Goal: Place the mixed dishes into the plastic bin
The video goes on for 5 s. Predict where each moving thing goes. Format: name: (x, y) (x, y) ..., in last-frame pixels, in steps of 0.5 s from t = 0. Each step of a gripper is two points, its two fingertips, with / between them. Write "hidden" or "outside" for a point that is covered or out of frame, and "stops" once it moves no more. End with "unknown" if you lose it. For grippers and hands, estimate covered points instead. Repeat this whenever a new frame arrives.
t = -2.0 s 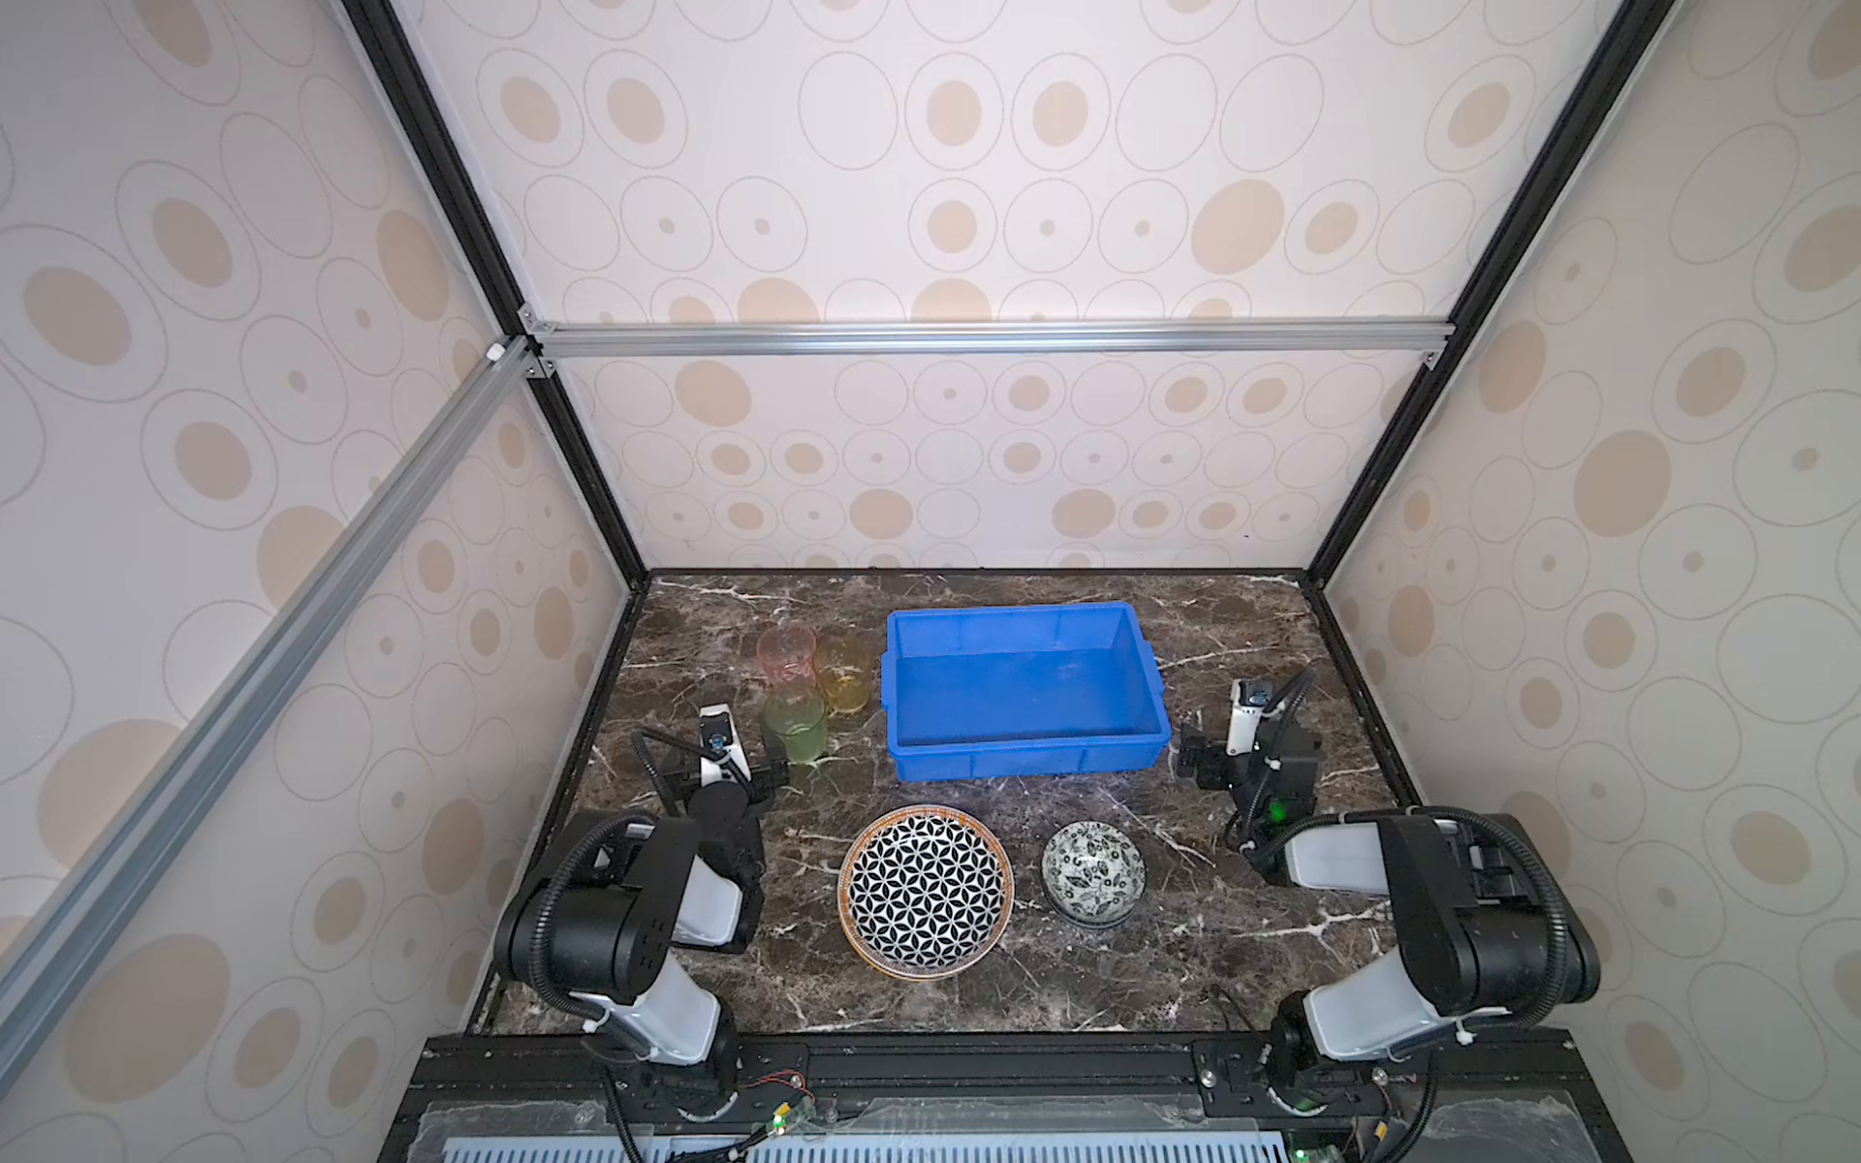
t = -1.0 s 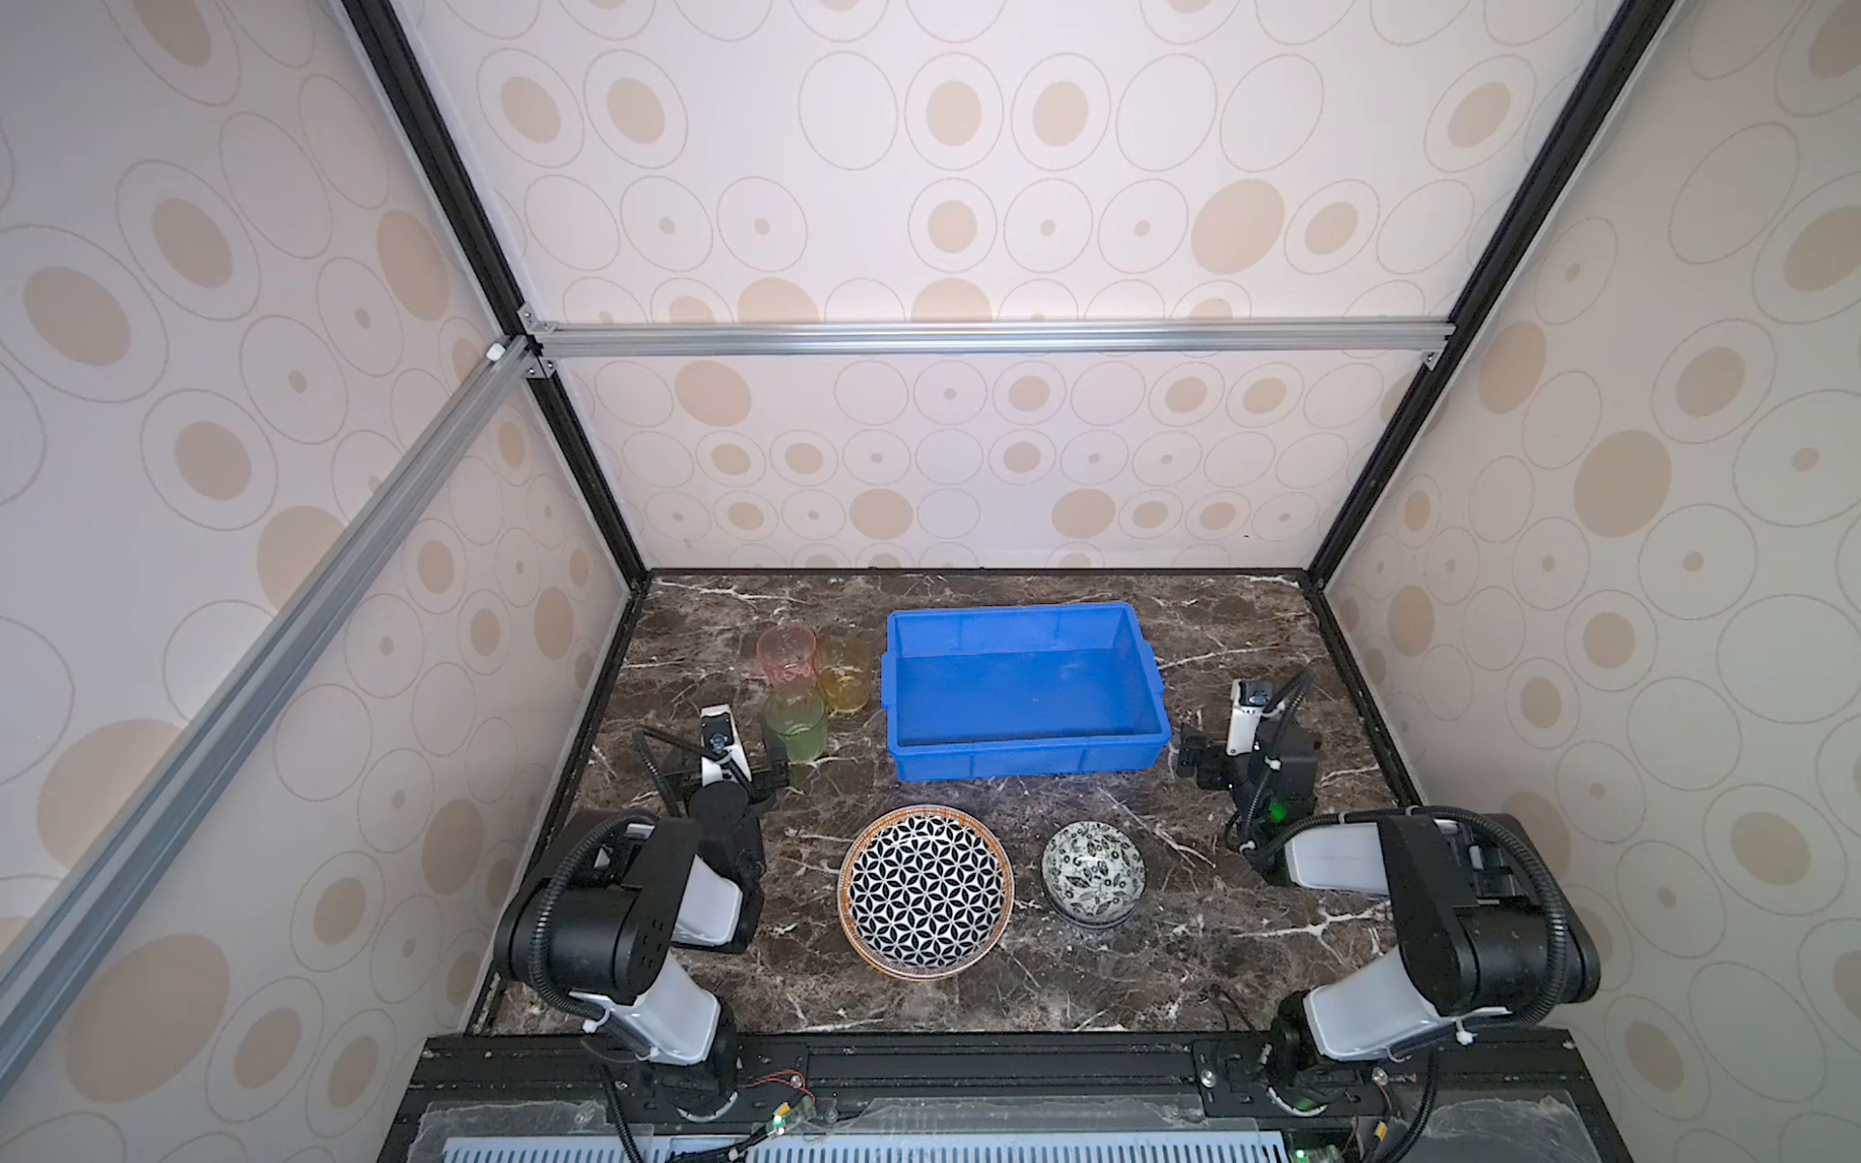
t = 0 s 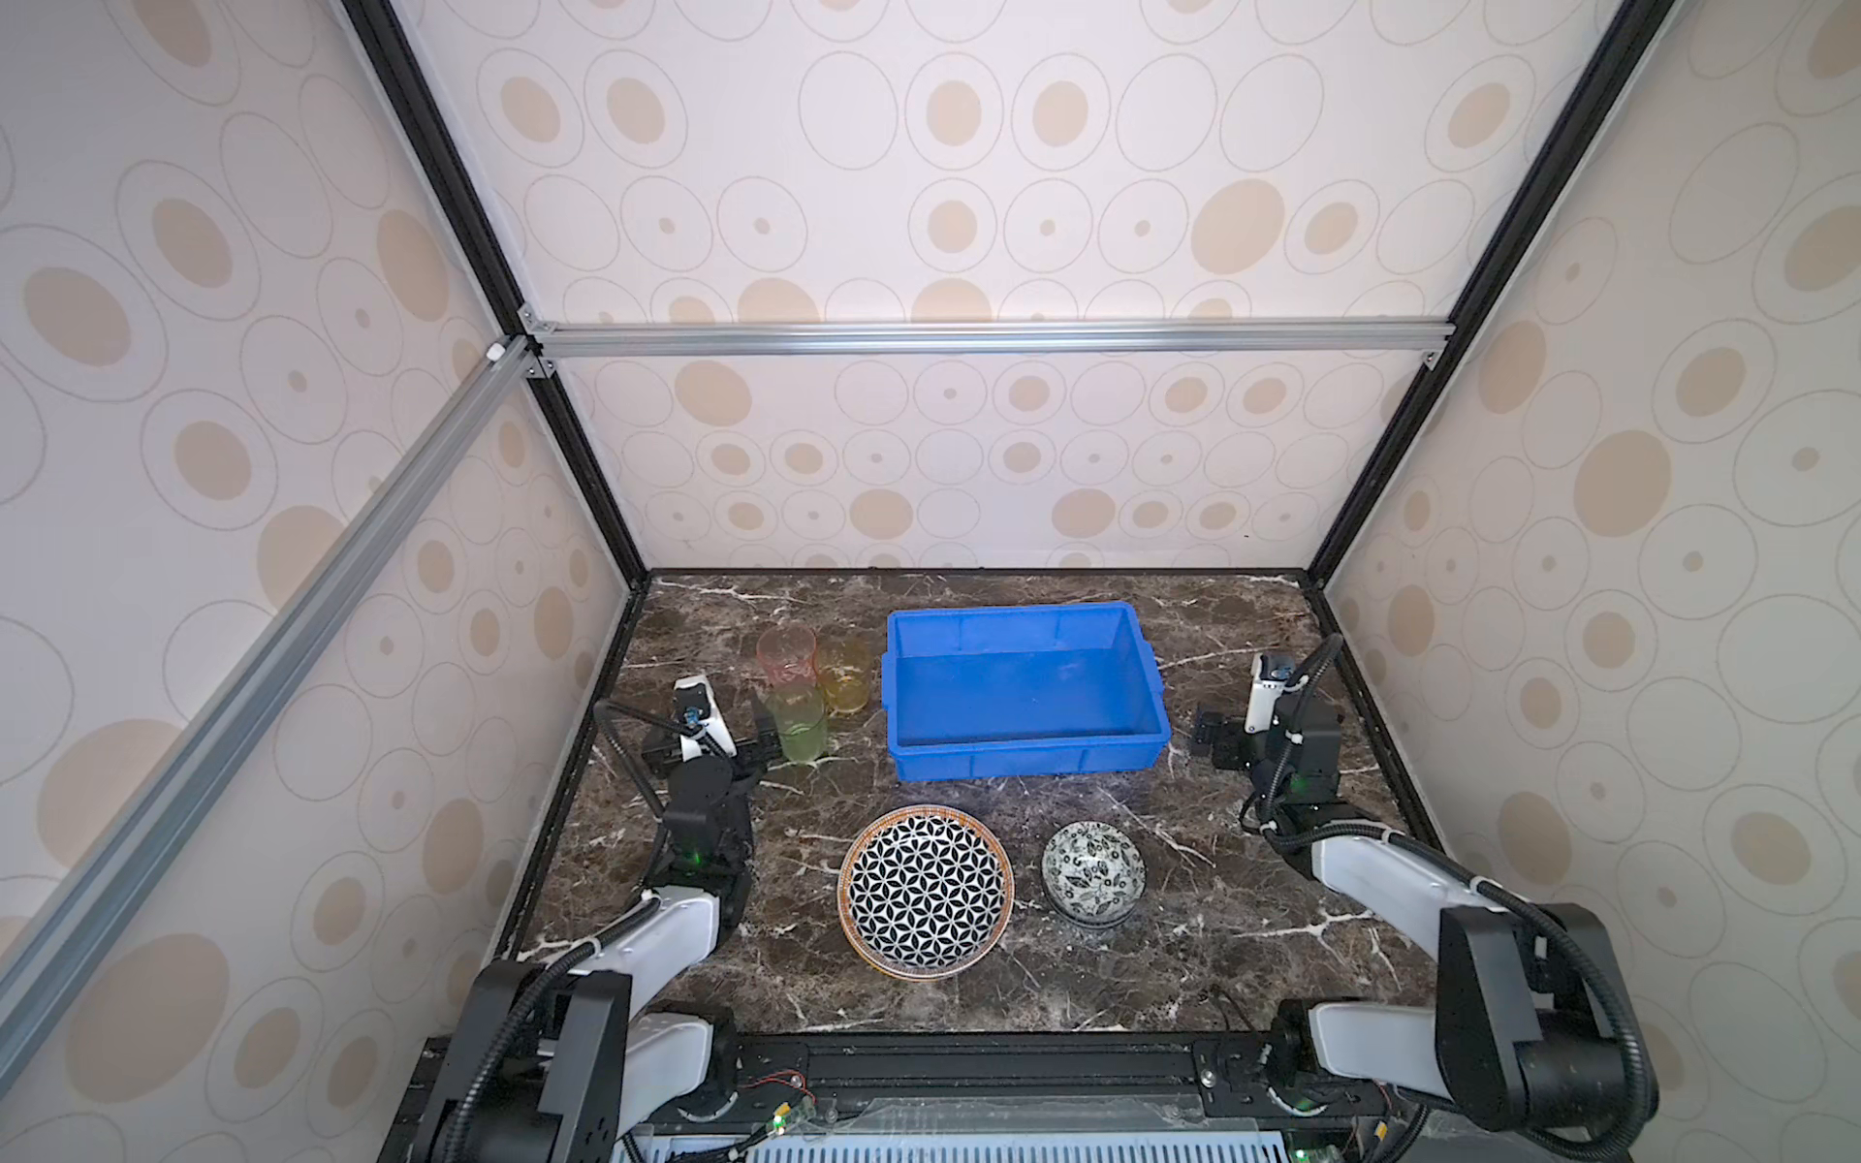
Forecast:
robot's left gripper: (674, 709)/(753, 692) (678, 692)/(756, 668) (706, 721)/(784, 705) (742, 769)/(812, 757) (782, 805)/(834, 800) (815, 846)/(855, 845) (823, 871)/(863, 869) (824, 883)/(864, 879) (829, 890)/(866, 886) stops
robot's right gripper: (1199, 705)/(1274, 710) (1195, 686)/(1278, 690) (1159, 699)/(1237, 696) (1060, 748)/(1122, 731) (1008, 802)/(1051, 783) (995, 830)/(1023, 816) (996, 841)/(1011, 834) (999, 849)/(1006, 845) (998, 852)/(1004, 850) stops

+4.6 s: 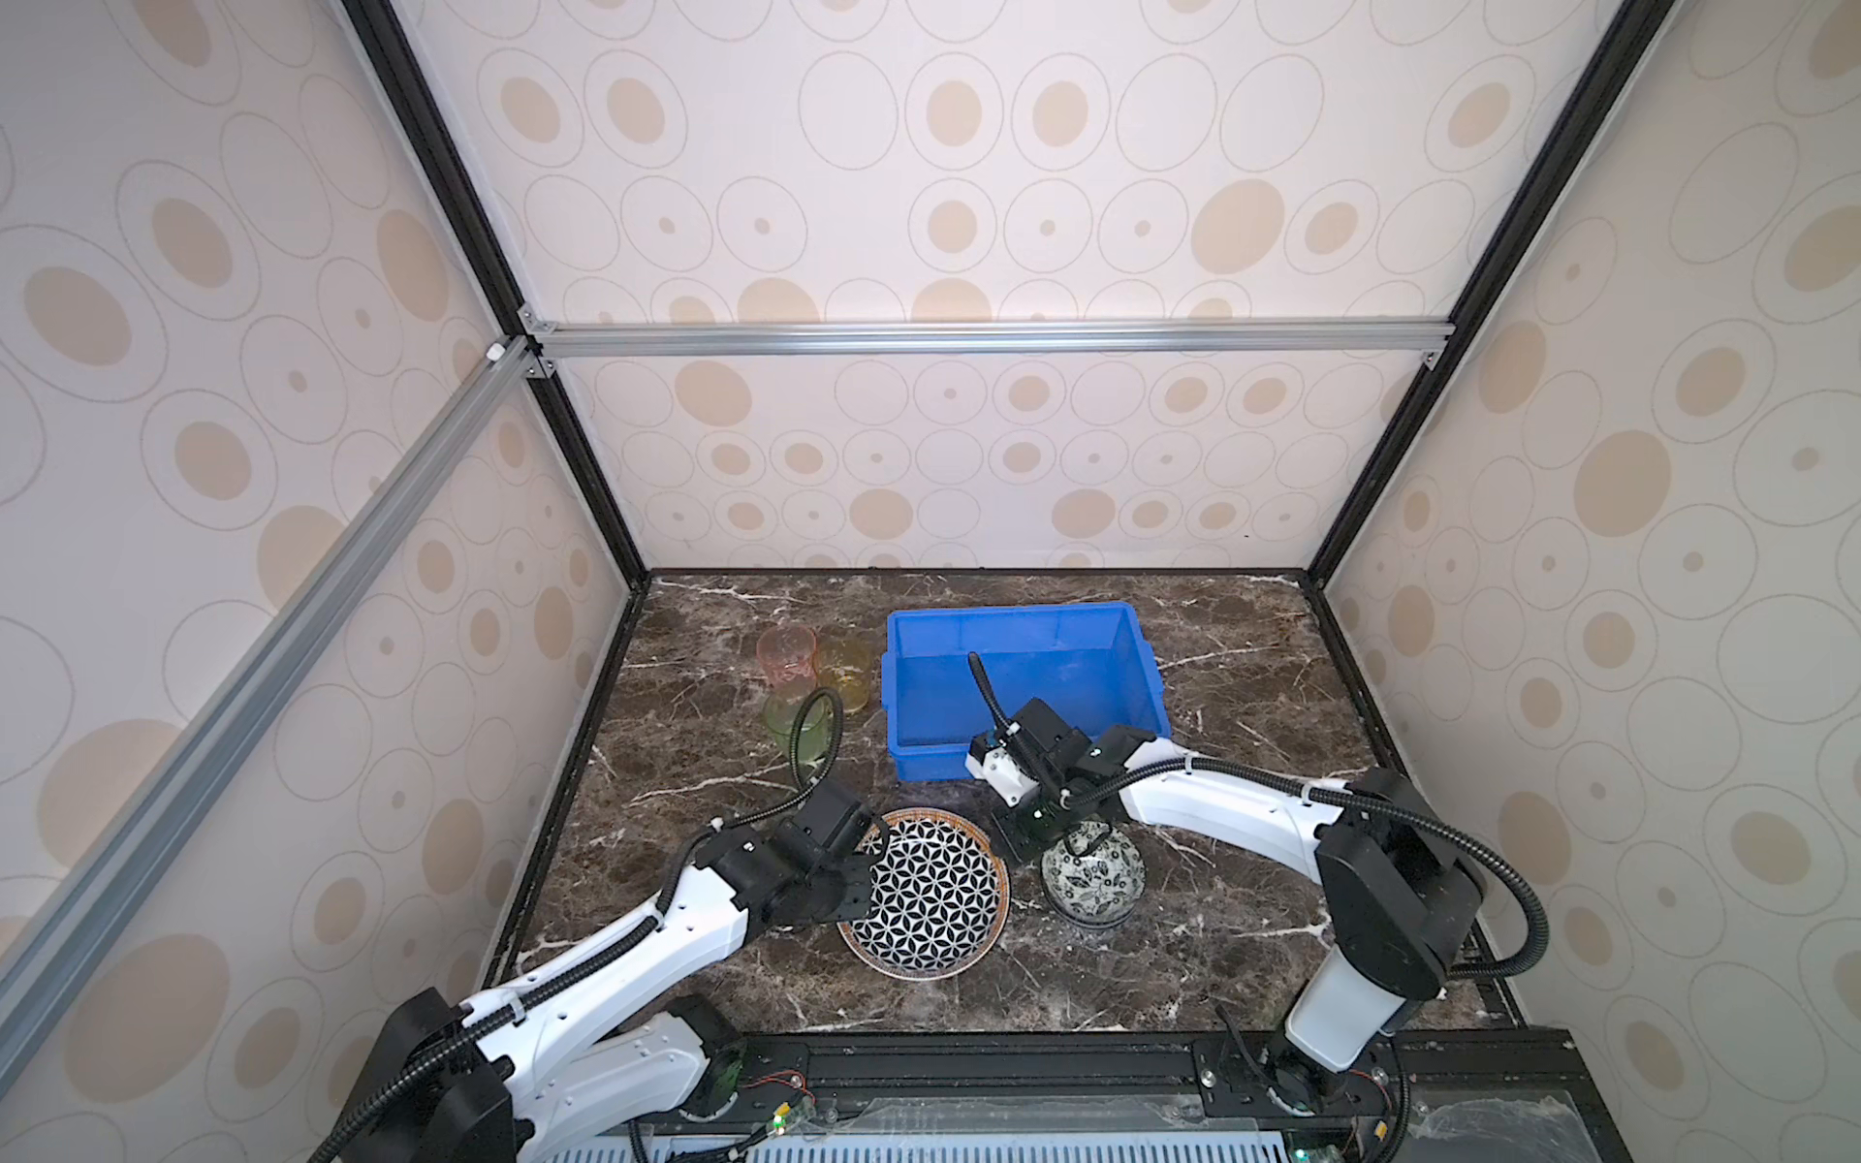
black patterned plate with orange rim: (922, 893) (917, 895) (914, 896) (913, 896) (906, 893) (898, 889) (889, 875) (878, 846) (924, 761) (976, 675) (1002, 636)
robot's left gripper: (832, 896)/(865, 892) (830, 902)/(859, 897) (827, 905)/(854, 901) (827, 911)/(845, 908) (845, 884)/(849, 884) (834, 884)/(838, 883) (805, 879)/(808, 878) (807, 832)/(810, 831) (853, 741)/(857, 741) (905, 649)/(909, 649) (938, 609)/(941, 609)
robot's right gripper: (993, 852)/(996, 850) (988, 857)/(990, 856) (986, 859)/(988, 859) (985, 862)/(987, 861) (980, 873)/(982, 873) (972, 850)/(981, 844) (980, 812)/(1015, 788) (1008, 772)/(1059, 740) (1079, 700)/(1138, 693) (1116, 674)/(1174, 680) (1130, 672)/(1187, 680)

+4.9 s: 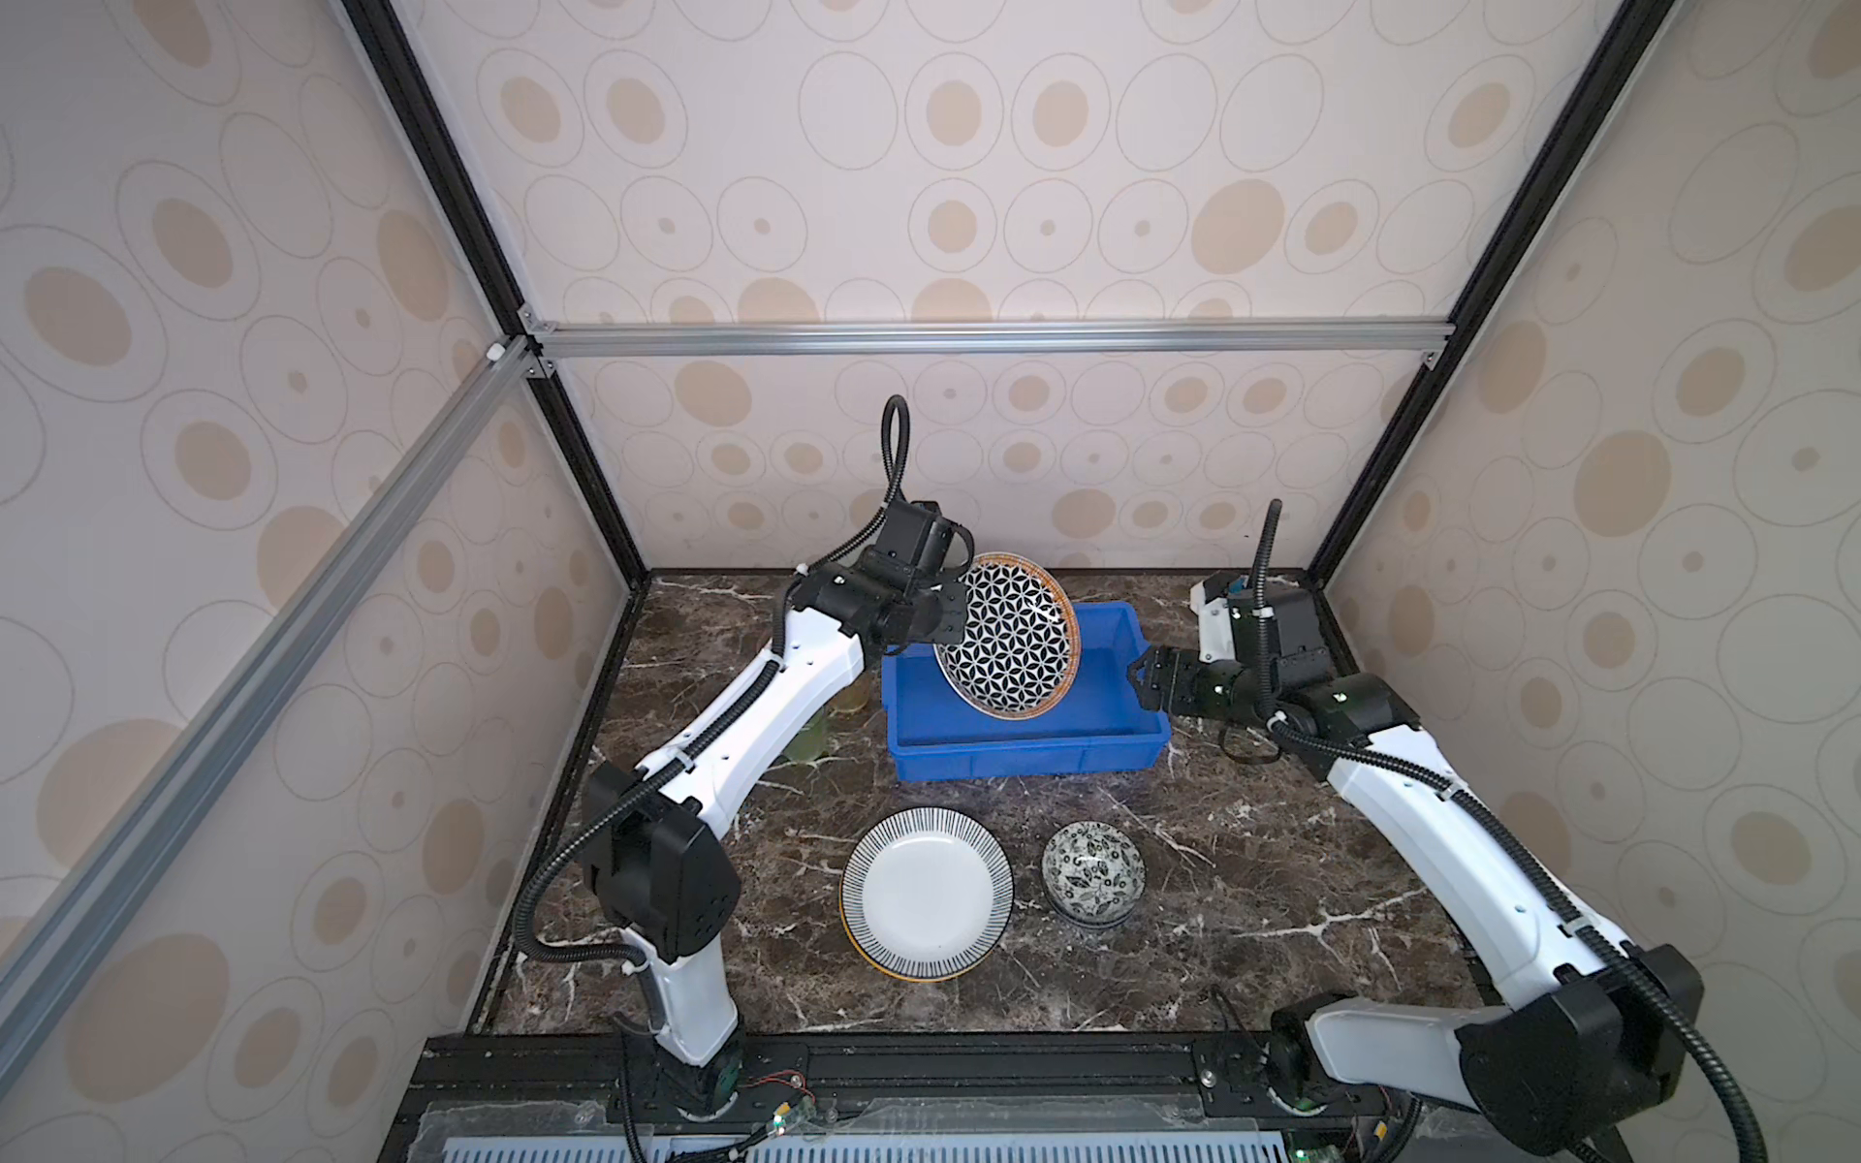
black patterned plate with orange rim: (1003, 637) (992, 634) (993, 656) (995, 678) stops
robot's left gripper: (937, 610)/(940, 610) (927, 613)/(930, 613) (935, 642)/(937, 642) (938, 661)/(941, 661) (939, 671)/(941, 671) (939, 672)/(942, 672) (938, 673)/(941, 673) (935, 678)/(939, 677) (931, 682)/(938, 682) stops
robot's right gripper: (1130, 671)/(1188, 679) (1126, 674)/(1184, 683) (1120, 677)/(1176, 686) (1111, 684)/(1164, 692) (1103, 692)/(1154, 700) (1101, 701)/(1151, 710) (1099, 711)/(1148, 720) (1096, 717)/(1145, 727) stops

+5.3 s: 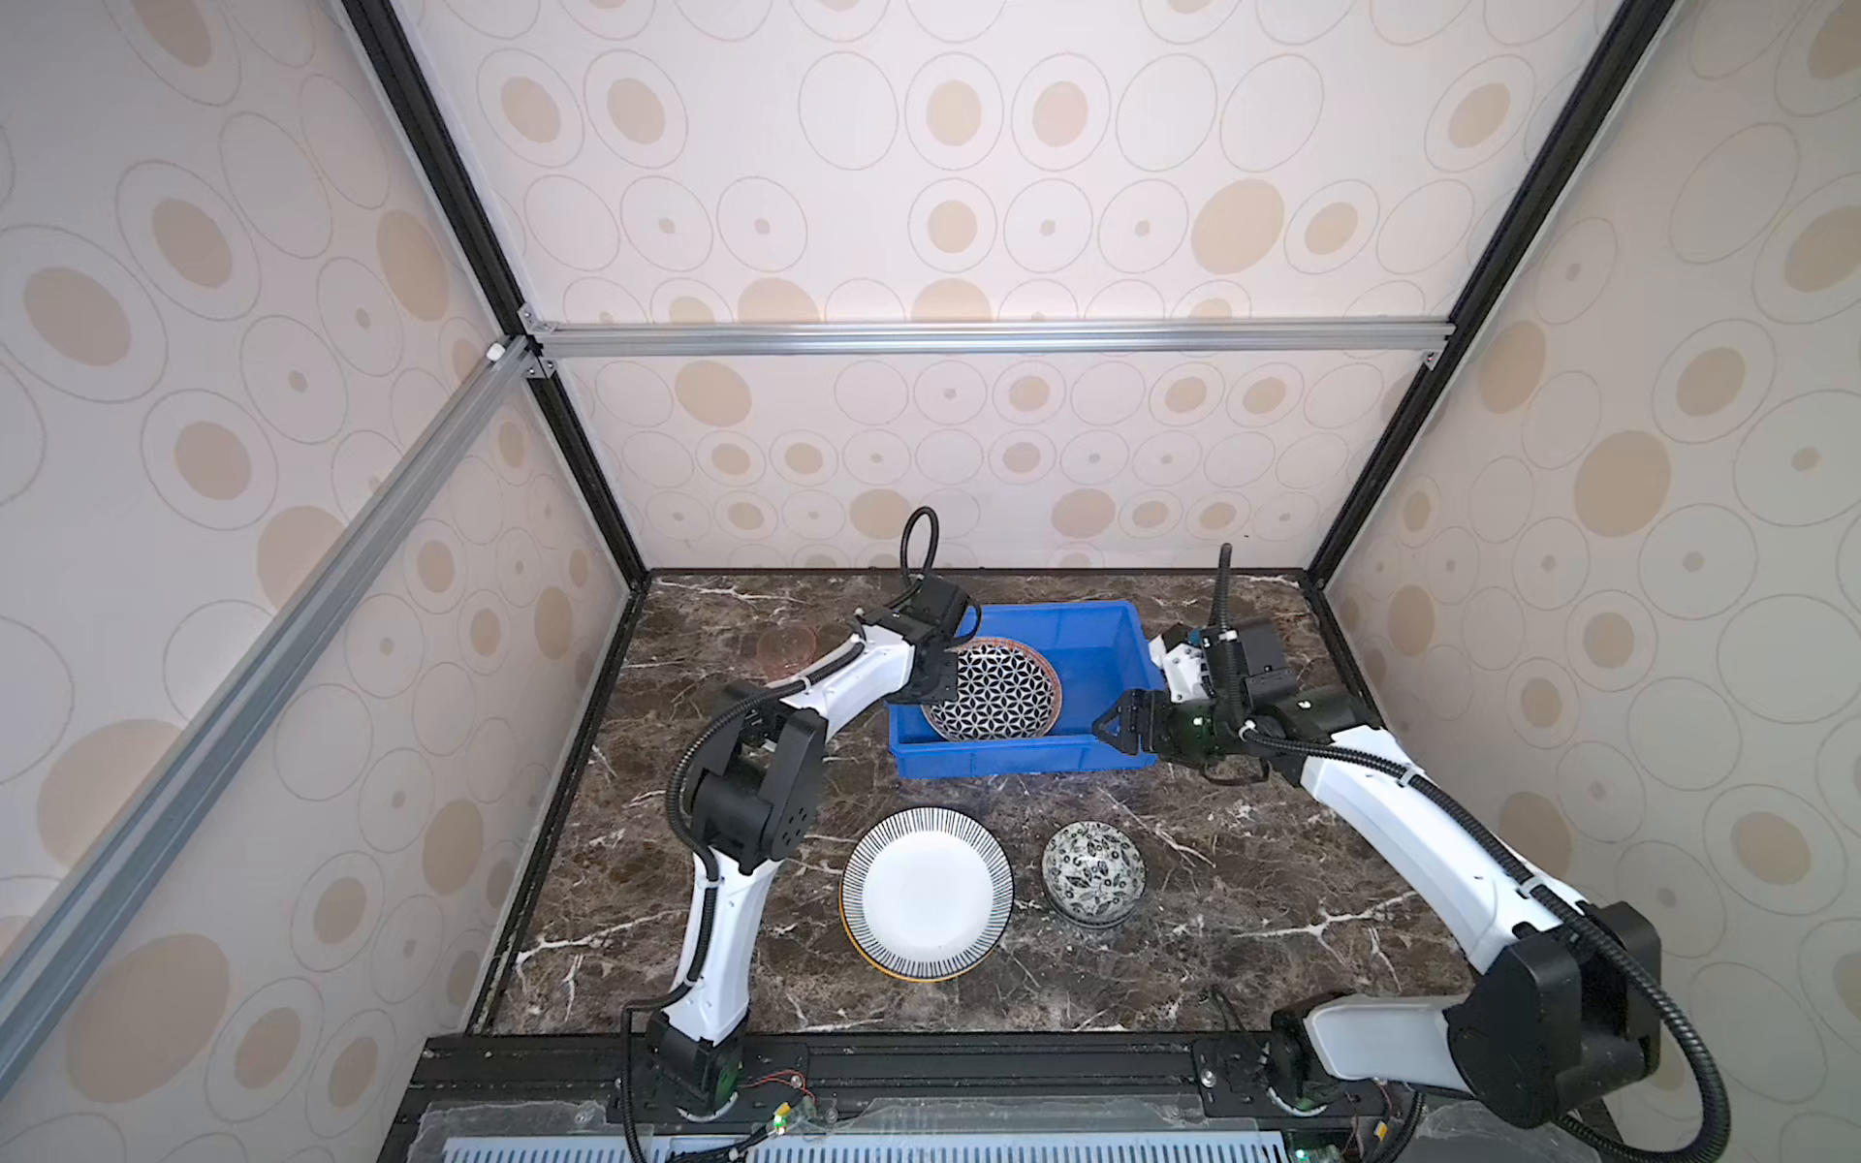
black patterned plate with orange rim: (992, 692) (992, 692) (992, 692) (1004, 691) (1017, 690) (1029, 689) stops
robot's left gripper: (923, 692)/(930, 692) (924, 688)/(932, 688) (918, 697)/(931, 698) (923, 703)/(936, 704) (943, 704)/(956, 704) (961, 700)/(972, 700) (981, 691)/(992, 691) (968, 649)/(981, 649) (894, 721)/(911, 722) (847, 792)/(866, 792) (831, 828)/(851, 827)
robot's right gripper: (1095, 728)/(1142, 740) (1092, 729)/(1139, 741) (1092, 732)/(1139, 743) (1093, 733)/(1140, 742) (1094, 736)/(1142, 745) (1094, 740)/(1142, 749) (1094, 742)/(1142, 751) (1076, 752)/(1125, 757) (1030, 776)/(1078, 770) (986, 825)/(1030, 812) (982, 844)/(1019, 830)

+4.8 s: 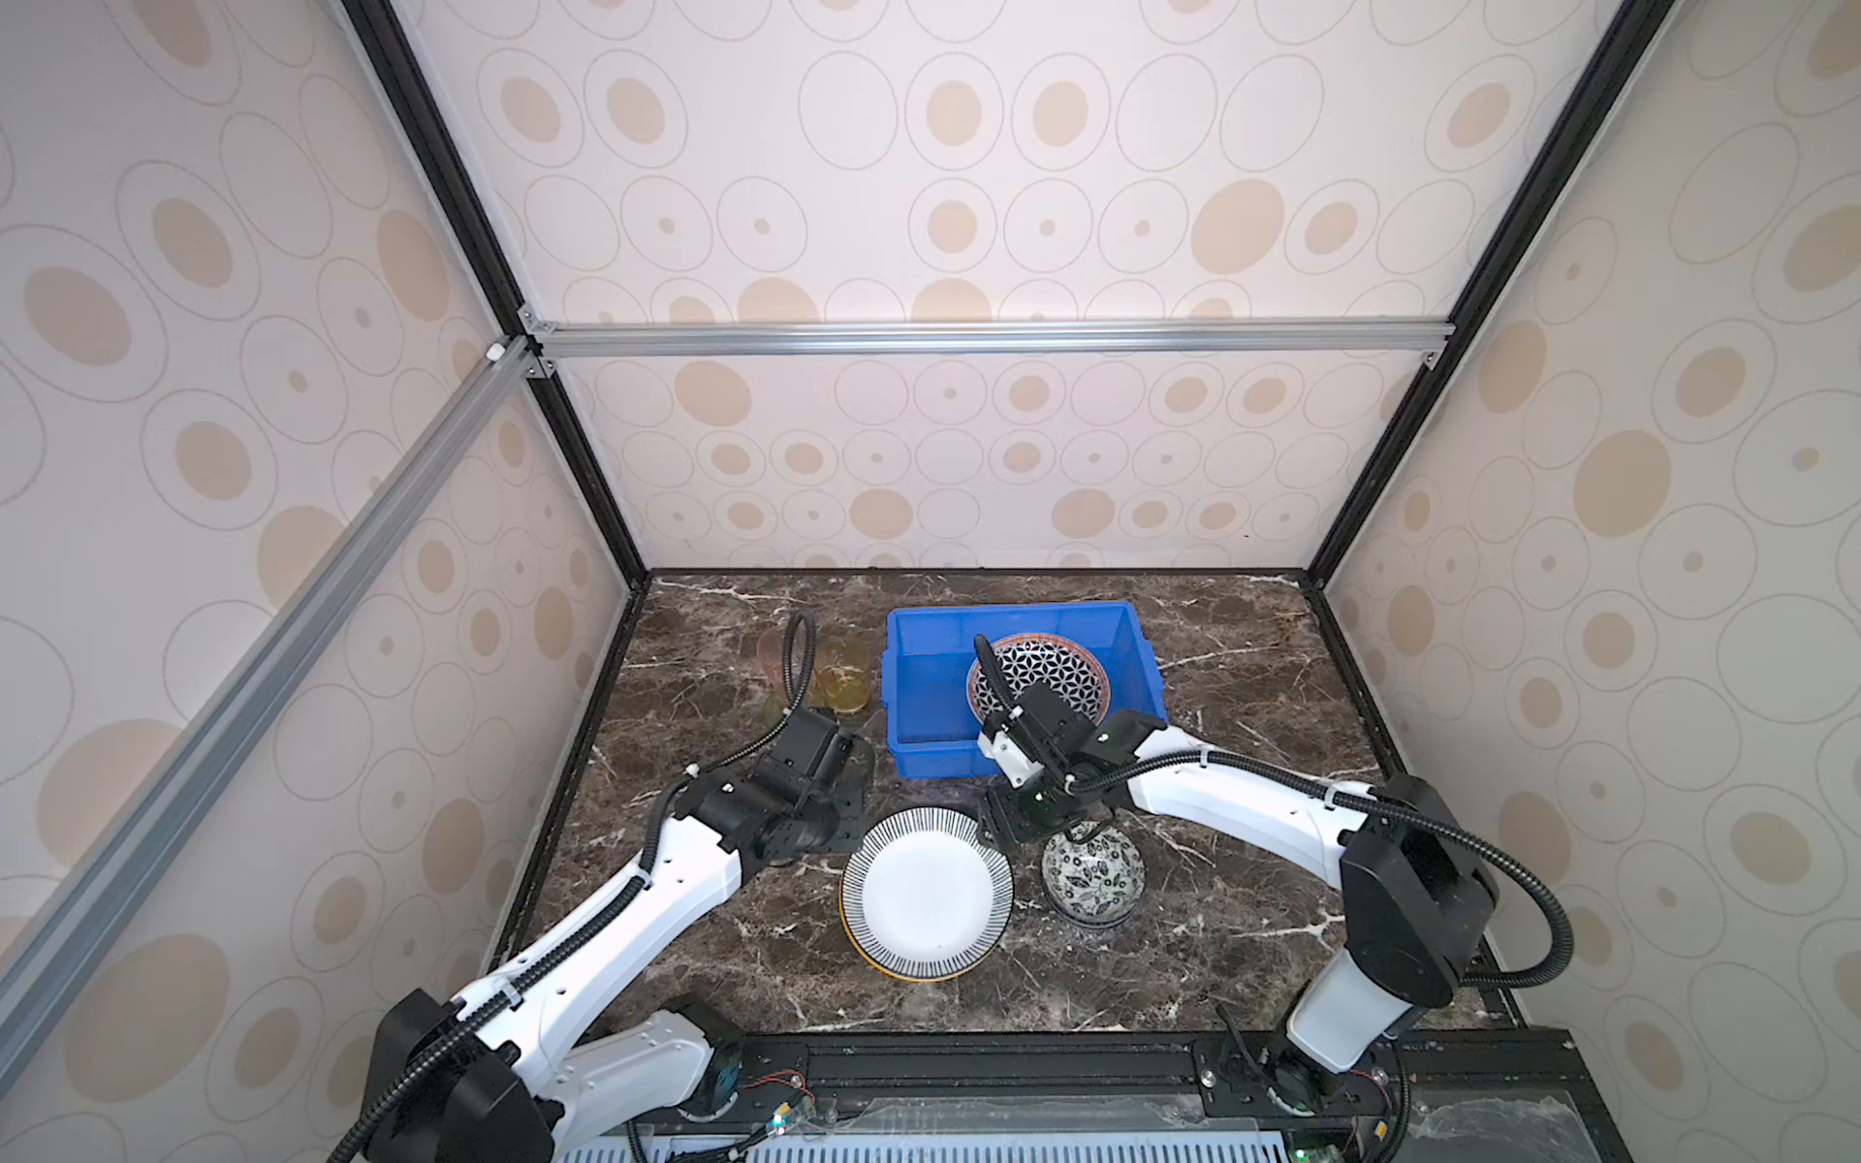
robot's left gripper: (833, 820)/(853, 820) (830, 834)/(849, 833) (834, 834)/(853, 833) (832, 841)/(851, 840) (833, 856)/(853, 855) (835, 867)/(855, 865) (830, 882)/(850, 880) stops
robot's right gripper: (980, 839)/(1019, 826) (982, 850)/(1012, 837) (988, 850)/(1007, 841) (989, 850)/(1000, 845) (992, 849)/(999, 845) (991, 849)/(997, 846) (989, 848)/(994, 846) (981, 848)/(986, 846) (982, 853)/(996, 847) stops

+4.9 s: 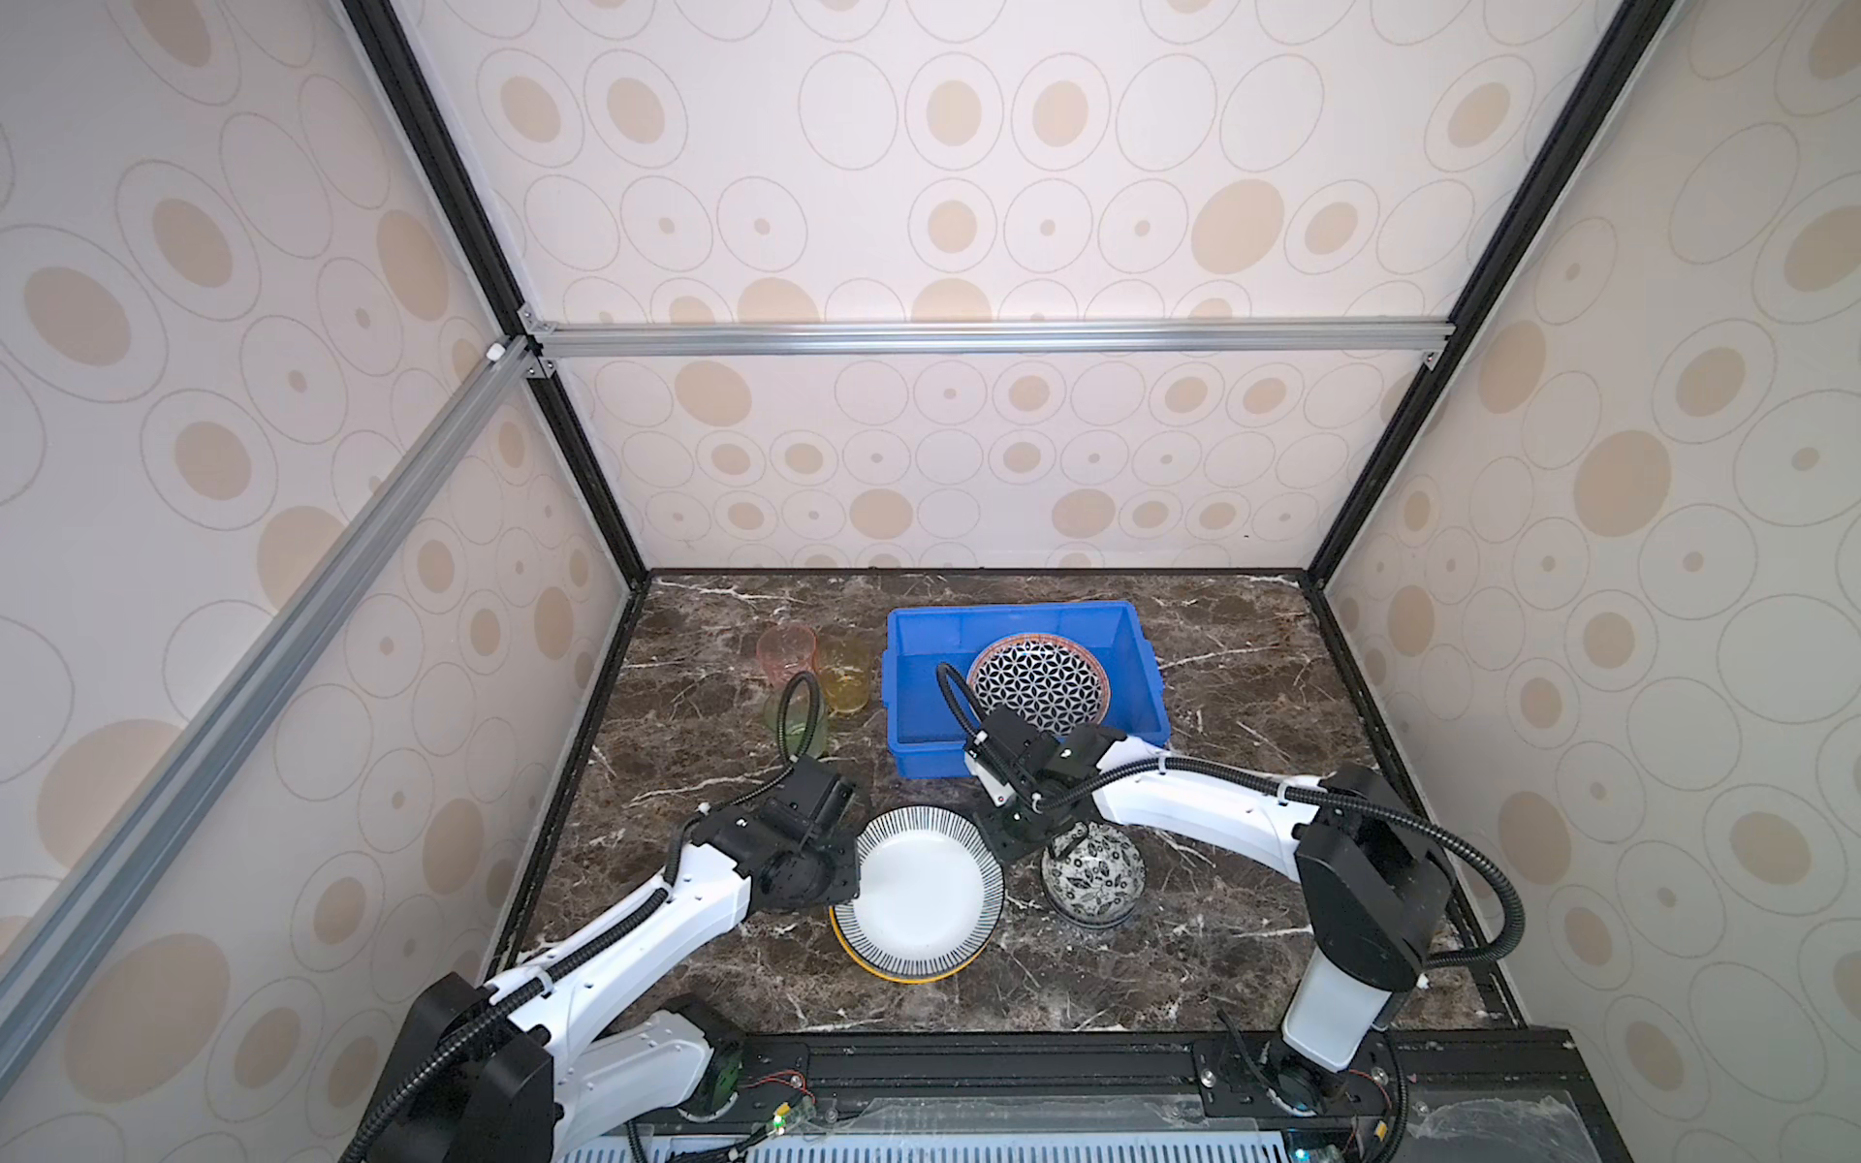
white plate with striped rim: (919, 890) (919, 890) (916, 896) (912, 897) (908, 898) (910, 897) (913, 892) (910, 885) (898, 882) (891, 878) (901, 848)
robot's left gripper: (828, 884)/(849, 881) (828, 883)/(849, 880) (828, 886)/(849, 883) (830, 893)/(850, 889) (831, 895)/(851, 892) (833, 894)/(847, 892) (838, 885)/(847, 884) (837, 870)/(843, 869) (824, 866)/(829, 865) (816, 862)/(821, 862) (823, 828)/(828, 828)
robot's right gripper: (994, 845)/(1005, 841) (990, 852)/(1000, 848) (986, 848)/(988, 848) (983, 849)/(984, 848) (975, 848)/(976, 847) (973, 847)/(975, 846) (977, 850)/(983, 847) (977, 840)/(993, 833) (990, 810)/(1010, 801) (1015, 774)/(1043, 762) (1055, 744)/(1088, 735)

